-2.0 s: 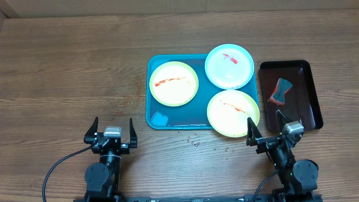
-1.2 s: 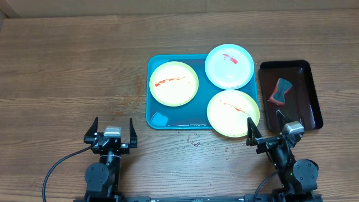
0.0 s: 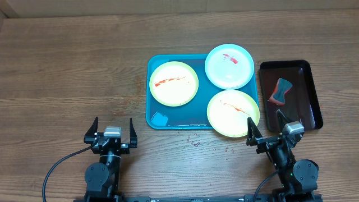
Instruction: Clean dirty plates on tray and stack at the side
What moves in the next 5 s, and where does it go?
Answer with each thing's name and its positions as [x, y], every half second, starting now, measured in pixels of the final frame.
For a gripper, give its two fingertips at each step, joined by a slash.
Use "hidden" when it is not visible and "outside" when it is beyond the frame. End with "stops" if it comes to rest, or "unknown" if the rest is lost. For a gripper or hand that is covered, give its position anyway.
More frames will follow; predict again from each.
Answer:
yellow plate: [174, 84] [174, 84] [174, 84] [174, 84] [174, 84] [174, 84] [174, 84] [175, 86] [180, 89] stops
robot's left gripper: [98, 118]/[130, 119] [105, 118]/[136, 121] [109, 103]/[141, 112] [126, 73]/[154, 82] [132, 78]/[158, 78] [151, 103]/[167, 98] [158, 109]/[169, 103] [158, 105]/[165, 101] [159, 104]/[162, 102] [160, 99]/[160, 99] [157, 86]/[158, 86]
robot's right gripper: [249, 118]/[276, 112] [246, 120]/[271, 115] [255, 113]/[282, 107] [251, 85]/[280, 86] [248, 67]/[276, 74] [272, 59]/[296, 76] [275, 61]/[299, 80] [275, 63]/[298, 82] stops

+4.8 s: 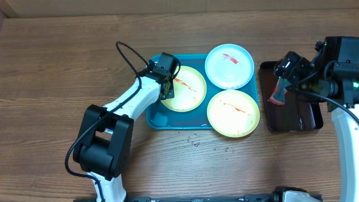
red and green sponge: [280, 91] [280, 91] [280, 91] [280, 91] [280, 91] [280, 91] [280, 91] [280, 91] [280, 92] [280, 93] [282, 80]
robot's left gripper: [158, 93]/[158, 93] [148, 76]/[168, 84] [149, 86]/[161, 82] [153, 95]/[163, 90] [156, 99]/[162, 96] [161, 95]/[161, 95] stops
robot's right gripper: [276, 65]/[299, 84] [276, 65]/[299, 84] [276, 65]/[300, 84] [277, 66]/[301, 85] [277, 66]/[301, 85] [279, 67]/[297, 81] [277, 74]/[290, 84] [279, 83]/[290, 90] [278, 90]/[285, 94] [280, 94]/[280, 95] [281, 76]/[281, 76]

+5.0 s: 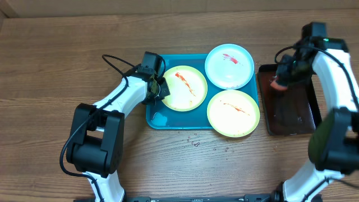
red and green sponge: [282, 80] [229, 64] [214, 73] [200, 82] [188, 90] [183, 90] [178, 90] [176, 96] [181, 89] [183, 85] [180, 86]
robot's right gripper: [281, 76]/[281, 76] [225, 65]/[225, 65] [197, 81]/[197, 81] [194, 94]/[194, 94] [183, 87]/[183, 87] [177, 85]/[177, 85] [175, 93]/[176, 93] [174, 100]/[174, 100] [176, 92]/[176, 92] [198, 80]/[198, 80] [182, 85]/[182, 85]

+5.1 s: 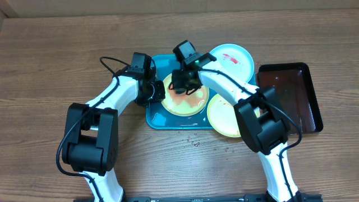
red and green sponge: [179, 86] [186, 86] [189, 85] [192, 85] [195, 86] [201, 97] [185, 99] [186, 88] [195, 88] [188, 86] [180, 95]
robot's right gripper: [177, 87]/[177, 87] [181, 89]/[181, 89] [198, 86]/[198, 86] [175, 99]/[175, 99] [199, 83]/[199, 83] [201, 101]/[201, 101] [176, 103]/[176, 103] [185, 86]/[185, 86] [199, 89]/[199, 89] [188, 84]/[188, 84] [176, 102]/[176, 102]

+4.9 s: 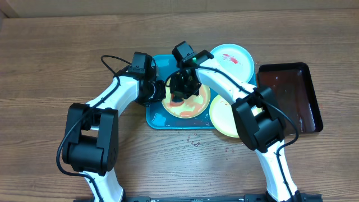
yellow plate: [186, 95] [188, 94] [187, 91] [187, 91] [187, 91] [181, 84] [175, 75] [169, 77] [163, 77] [159, 71] [157, 66]
red and green sponge: [178, 94] [190, 100] [193, 88] [208, 72] [223, 56] [228, 54] [230, 56] stops
robot's left gripper: [163, 97]/[163, 97] [164, 97]/[165, 97] [164, 97]/[164, 97] [162, 98]/[166, 97] [162, 101]/[168, 99] [168, 99]/[168, 99] [149, 75]/[149, 75] [139, 76]/[139, 76] [143, 72]/[143, 72] [143, 68]/[143, 68] [140, 65]/[140, 65]
robot's right gripper: [176, 97]/[176, 97] [192, 105]/[192, 105] [193, 87]/[193, 87] [188, 81]/[188, 81] [223, 49]/[223, 49] [228, 53]/[228, 53] [229, 55]/[229, 55] stops

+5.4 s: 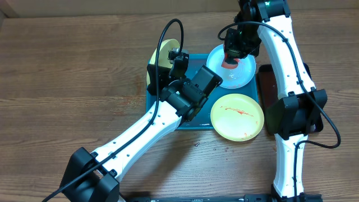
yellow plate: [164, 67] [167, 74] [157, 79] [119, 81] [117, 85] [115, 90] stops
red and green sponge: [231, 58] [231, 58] [231, 58] [231, 57] [231, 57] [231, 57] [236, 55] [244, 53] [253, 51] stops
robot's left gripper: [149, 67]/[149, 67] [152, 78]/[152, 78] [130, 82]/[130, 82] [96, 91]/[96, 91] [92, 99]/[92, 99] [90, 111]/[104, 101] [124, 66]/[142, 61] [186, 56]/[203, 53] [206, 73]/[215, 70] [205, 69]/[205, 69] [203, 70]/[203, 70]
robot's right gripper: [230, 57]/[230, 57] [230, 57]/[230, 57] [230, 57]/[230, 57] [230, 56]/[230, 56] [230, 56]/[230, 56] [230, 56]/[230, 56] [242, 53]/[242, 53] [254, 49]/[254, 49] [255, 51]/[255, 51] stops

